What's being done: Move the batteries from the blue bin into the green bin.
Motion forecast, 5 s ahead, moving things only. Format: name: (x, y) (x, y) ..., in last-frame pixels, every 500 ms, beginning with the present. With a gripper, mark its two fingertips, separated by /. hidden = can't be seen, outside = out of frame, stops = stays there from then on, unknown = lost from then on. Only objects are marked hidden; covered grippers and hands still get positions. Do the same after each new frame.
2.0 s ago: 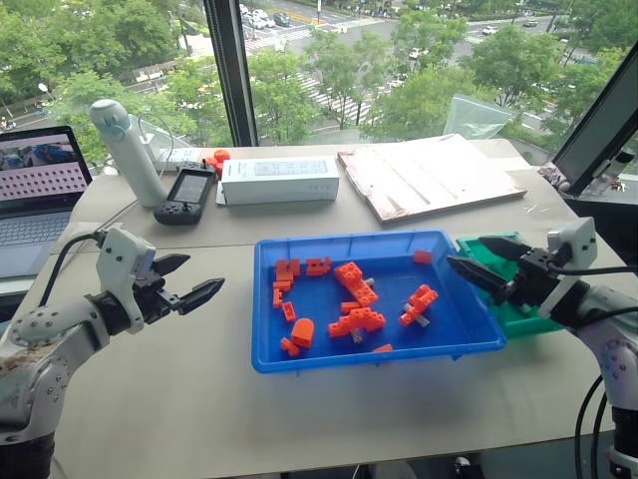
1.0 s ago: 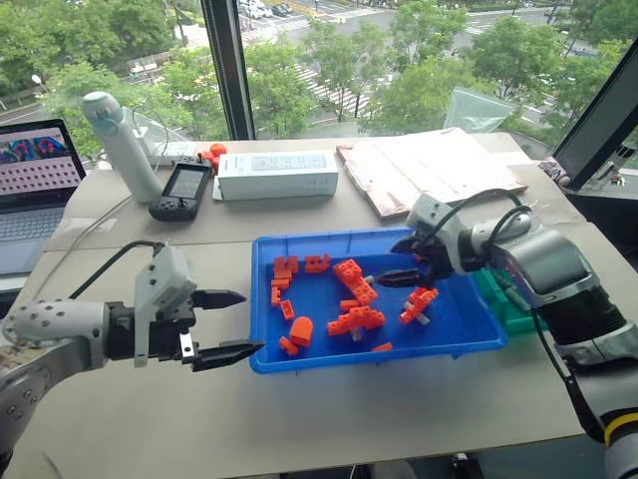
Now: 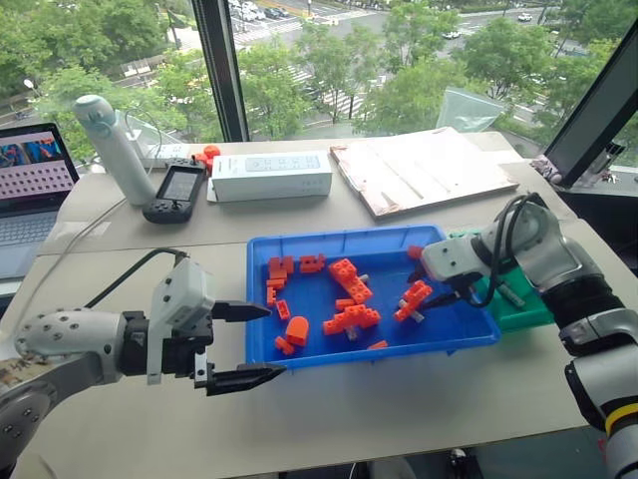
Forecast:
grey battery: (411, 310) (395, 311) (381, 309) (380, 309) (380, 308) (379, 304) (440, 278) (502, 255) hidden hidden hidden
orange stepped block assembly: (414, 300) (406, 254) (399, 258) (397, 258) (397, 257) (397, 257) (395, 257) (394, 256) (398, 256) (400, 256) hidden
left gripper: (272, 312)/(287, 368) (273, 309)/(288, 364) (274, 308)/(288, 363) (273, 307)/(286, 360) (271, 306)/(285, 358) (271, 306)/(284, 359) (280, 304)/(291, 357) (286, 302)/(297, 354) (277, 304)/(289, 355) (272, 305)/(286, 355) (271, 304)/(285, 354)
right gripper: (407, 281)/(421, 307) (414, 246)/(417, 258) (408, 252)/(414, 282) (385, 278)/(385, 306) (380, 287)/(382, 320) (378, 290)/(379, 317) (443, 260)/(438, 289) (476, 229)/(465, 262) (392, 234)/(373, 262) (355, 239)/(335, 264) (349, 244)/(336, 269)

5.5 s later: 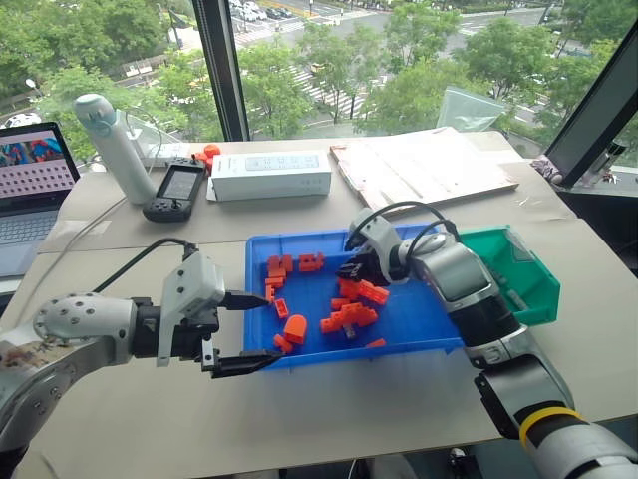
grey battery: (357, 278) (368, 271) (374, 268) (374, 268) (374, 268) (381, 259) (432, 200) (495, 259) (495, 280) hidden hidden
large orange block assembly: (363, 290) (380, 289) (382, 296) (381, 296) (381, 296) (378, 301) (382, 304) (374, 302) (377, 303) (383, 303) (383, 302)
orange cross-shaped block assembly: (349, 317) (347, 317) (346, 317) (346, 317) (346, 317) (346, 317) (351, 317) (344, 316) (346, 317) (350, 306) (344, 264)
left gripper: (270, 302)/(284, 353) (274, 305)/(288, 356) (276, 305)/(289, 358) (274, 305)/(287, 359) (270, 306)/(283, 358) (270, 307)/(283, 360) (279, 302)/(295, 354) (300, 290)/(312, 343) (292, 295)/(304, 347) (282, 297)/(294, 349) (278, 299)/(290, 351)
right gripper: (344, 249)/(336, 273) (405, 235)/(384, 255) (390, 235)/(374, 266) (382, 229)/(381, 252) (375, 249)/(377, 271) (378, 249)/(377, 264) (422, 201)/(423, 207) (490, 256)/(486, 263) (398, 234)/(394, 264) (349, 285)/(348, 313) (351, 251)/(345, 268)

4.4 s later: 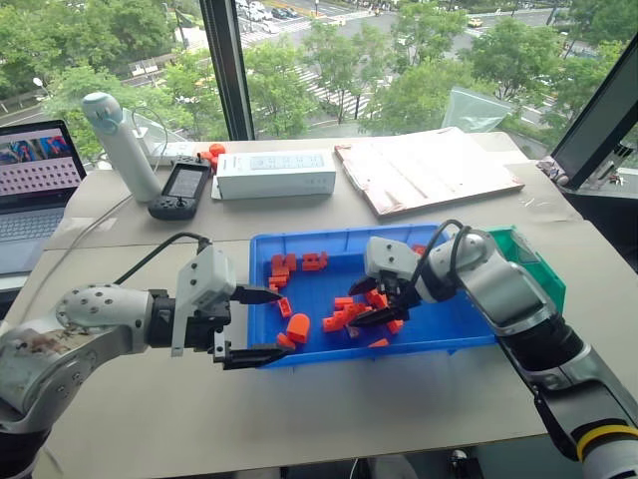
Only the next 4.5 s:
grey battery: (350, 325) (348, 323) (347, 324) (346, 323) (352, 323) (359, 322) (346, 305) (453, 204) (495, 251) (485, 265)
orange cross-shaped block assembly: (351, 316) (344, 266) (346, 252) (347, 252) (347, 253) (348, 253) (348, 254) (351, 253) (341, 252) (343, 252)
small orange brick: (343, 302) (343, 302) (341, 303) (339, 302) (343, 301) (347, 300) (338, 292) (341, 291) (332, 290) (333, 290)
left gripper: (283, 296)/(295, 349) (278, 298)/(290, 350) (278, 299)/(290, 352) (276, 302)/(289, 353) (274, 301)/(286, 352) (272, 300)/(283, 350) (272, 300)/(283, 350) (288, 278)/(300, 329) (293, 246)/(310, 296) (257, 215)/(286, 254)
right gripper: (348, 292)/(348, 323) (351, 255)/(346, 270) (350, 236)/(343, 260) (335, 307)/(328, 336) (348, 308)/(343, 337) (362, 309)/(359, 338) (354, 302)/(351, 311) (458, 204)/(458, 214) (506, 251)/(500, 259) (482, 218)/(462, 246)

